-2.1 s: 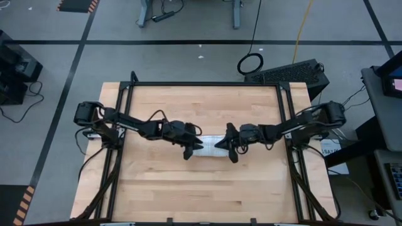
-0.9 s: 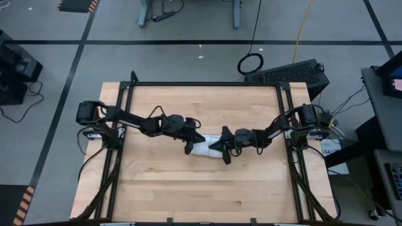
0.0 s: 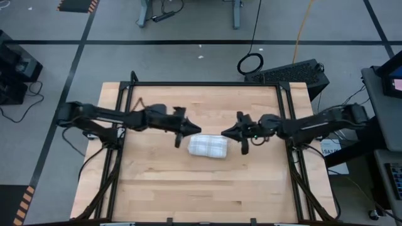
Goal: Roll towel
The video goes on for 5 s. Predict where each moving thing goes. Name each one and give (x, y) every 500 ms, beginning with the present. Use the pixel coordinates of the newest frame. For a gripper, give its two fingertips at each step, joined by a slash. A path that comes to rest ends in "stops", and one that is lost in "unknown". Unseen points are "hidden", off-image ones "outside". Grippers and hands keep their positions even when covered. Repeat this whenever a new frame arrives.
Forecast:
robot's left gripper: (202, 131)/(202, 133) (187, 123)/(187, 124) (180, 134)/(180, 135) (178, 138)/(178, 138) (170, 141)/(170, 141) (165, 141)/(165, 141) (163, 140)/(163, 140) (160, 137)/(160, 137) stops
robot's right gripper: (220, 134)/(220, 134) (237, 132)/(237, 132) (251, 136)/(251, 136) (251, 138)/(251, 138) (250, 141)/(250, 141) (249, 142)/(249, 142) (248, 140)/(248, 140) (252, 137)/(252, 137) stops

